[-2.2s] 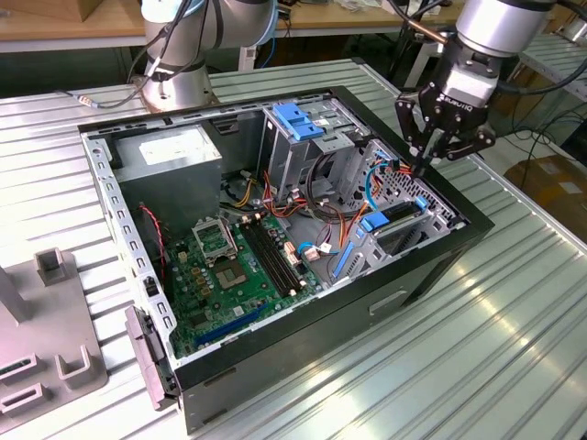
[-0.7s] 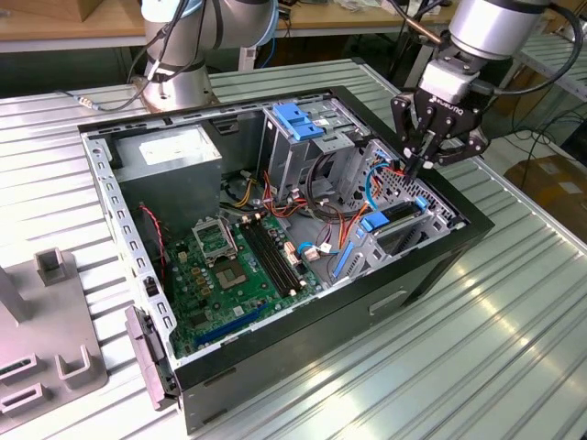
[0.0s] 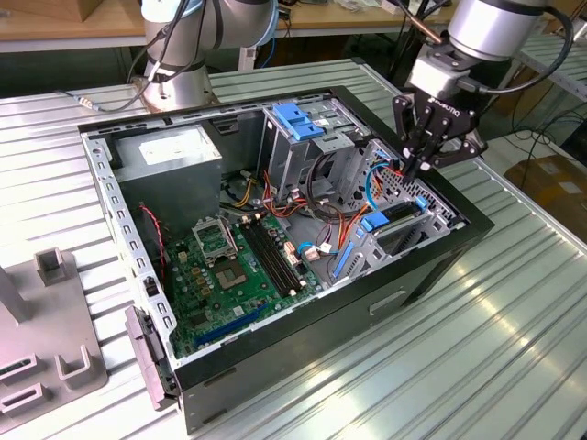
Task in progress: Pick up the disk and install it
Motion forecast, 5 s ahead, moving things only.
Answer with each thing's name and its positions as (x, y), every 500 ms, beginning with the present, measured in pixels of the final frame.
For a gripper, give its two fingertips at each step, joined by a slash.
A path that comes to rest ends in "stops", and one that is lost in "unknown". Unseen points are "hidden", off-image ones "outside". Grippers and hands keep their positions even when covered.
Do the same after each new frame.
gripper: (411, 172)/(414, 175) (408, 173)/(412, 176) (407, 174)/(411, 177) (407, 174)/(410, 177) (406, 174)/(410, 177) (407, 176)/(411, 179) (407, 176)/(411, 180) (410, 181)/(413, 184) (409, 183)/(413, 186) (409, 185)/(412, 189) (410, 188)/(413, 191)

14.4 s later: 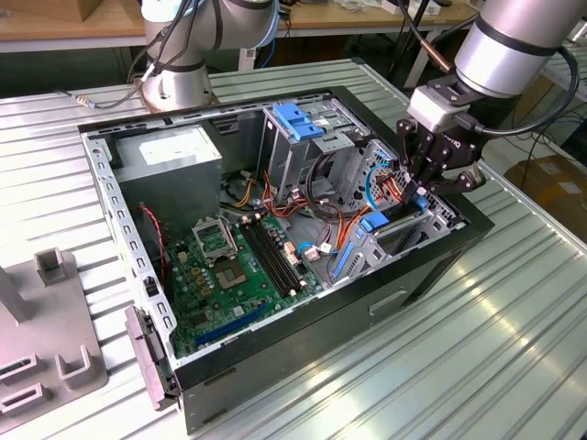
gripper: (411, 197)/(411, 197) (412, 196)/(412, 196) (414, 192)/(415, 192) (418, 186)/(418, 186) (420, 180)/(420, 180) (418, 179)/(418, 180) (416, 178)/(416, 179) (413, 174)/(414, 174) (410, 168)/(410, 169) (406, 163)/(406, 163) (402, 158)/(403, 158)

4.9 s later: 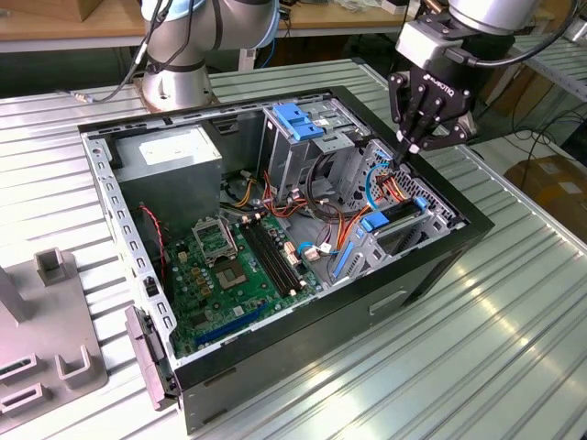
gripper: (403, 159)/(403, 159) (402, 158)/(402, 158) (400, 156)/(404, 160) (396, 154)/(403, 161) (391, 155)/(398, 161) (390, 156)/(397, 162) (394, 161)/(394, 161) (392, 161)/(396, 165) (392, 164)/(396, 167) (393, 167)/(397, 171) (393, 171)/(397, 174)

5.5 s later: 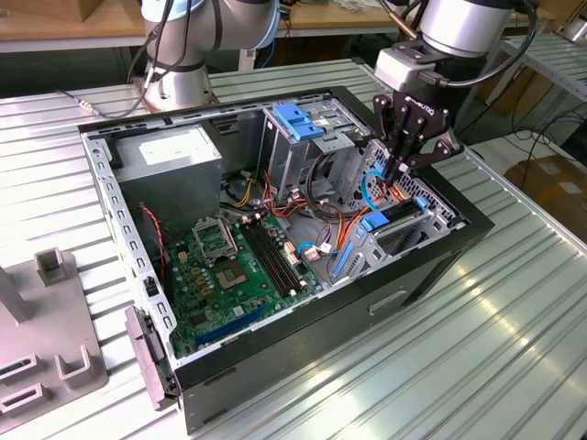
gripper: (392, 174)/(396, 178) (393, 178)/(394, 179) (394, 179)/(394, 179) (393, 178)/(396, 181) (386, 173)/(403, 187) (388, 176)/(401, 187) (393, 180)/(397, 183) (395, 182)/(398, 185) (398, 185)/(401, 188) (400, 189)/(403, 192) (400, 192)/(404, 195)

